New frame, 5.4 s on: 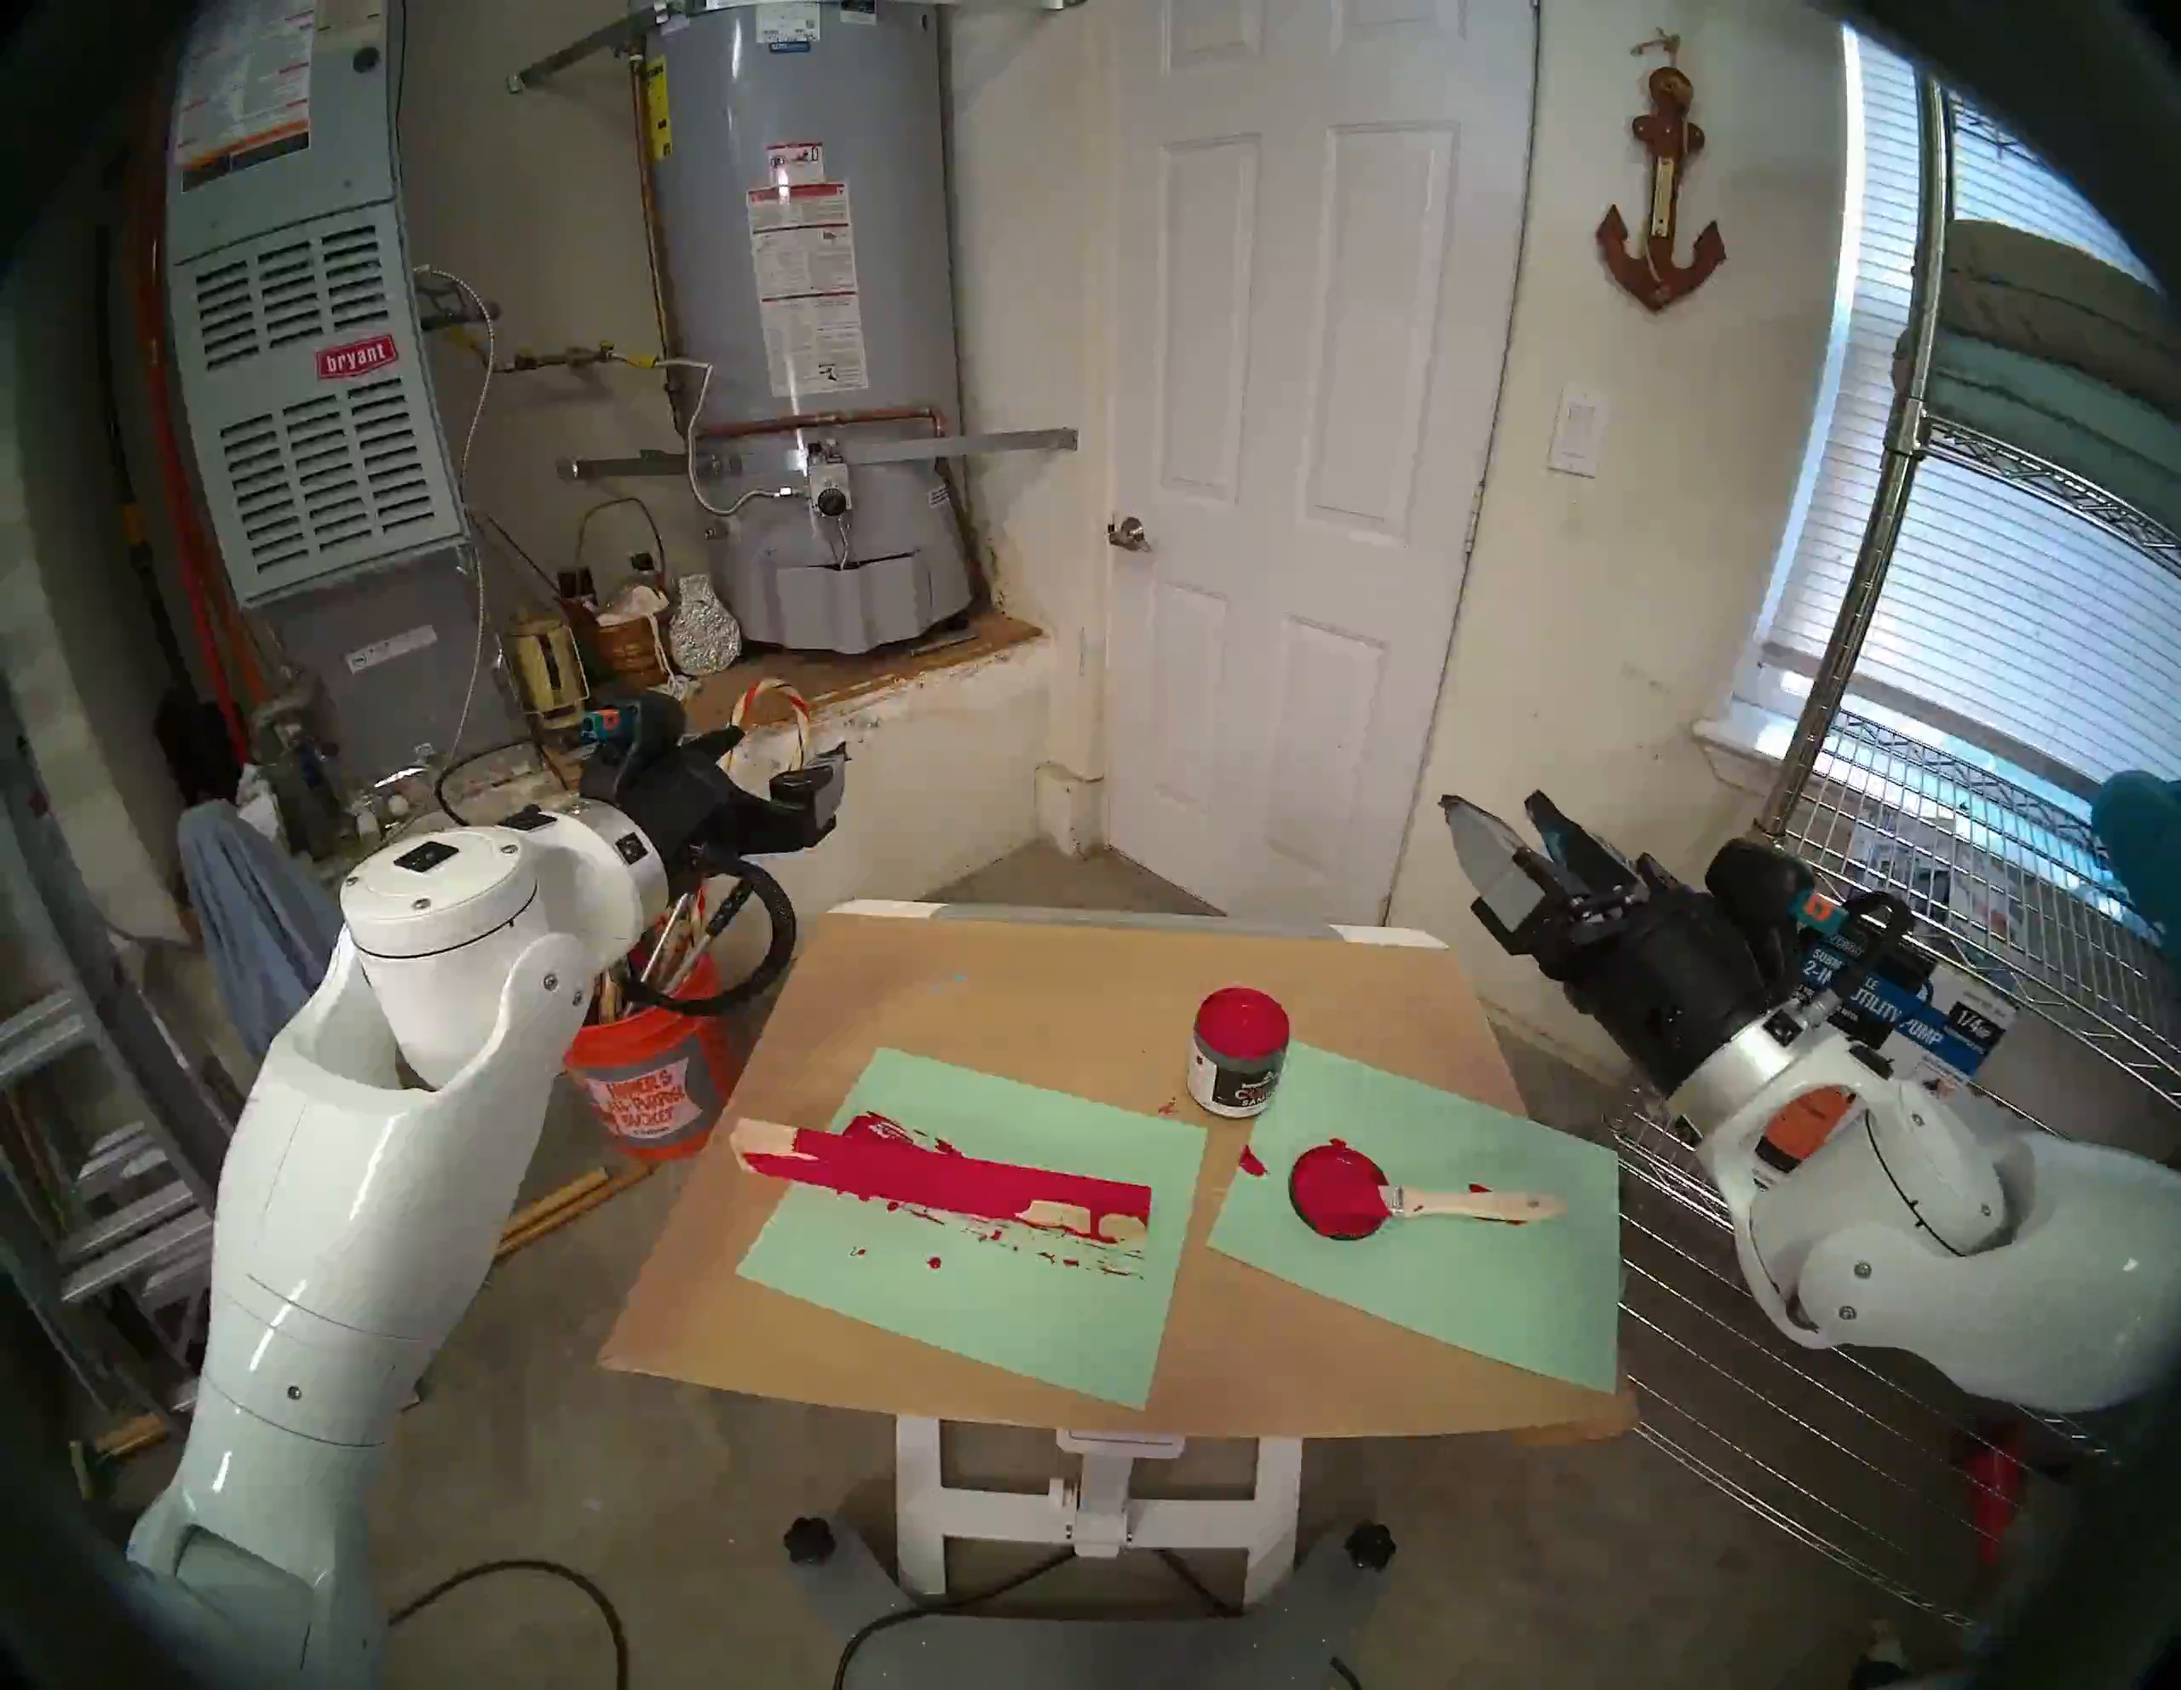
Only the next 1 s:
robot's right gripper: [1532, 811]/[1456, 803] [1480, 812]/[1394, 815] [1456, 841]/[1365, 845]

